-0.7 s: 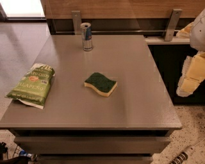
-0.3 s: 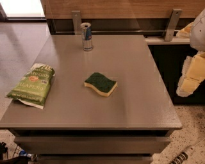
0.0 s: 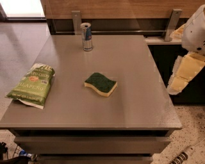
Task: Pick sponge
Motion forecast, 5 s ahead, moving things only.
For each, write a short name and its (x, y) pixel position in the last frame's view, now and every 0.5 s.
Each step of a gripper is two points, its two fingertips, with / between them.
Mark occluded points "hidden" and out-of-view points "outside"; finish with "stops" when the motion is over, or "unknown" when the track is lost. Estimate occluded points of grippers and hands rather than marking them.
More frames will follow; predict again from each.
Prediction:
robot gripper: (170, 92)/(170, 36) (139, 95)/(151, 46) (115, 97)/(135, 55) (99, 98)/(122, 60) (91, 95)/(116, 60) (90, 98)/(115, 64) (88, 98)/(112, 66) (88, 95)/(108, 69) (89, 90)/(103, 72) (89, 87)/(100, 73) (88, 87)/(99, 73)

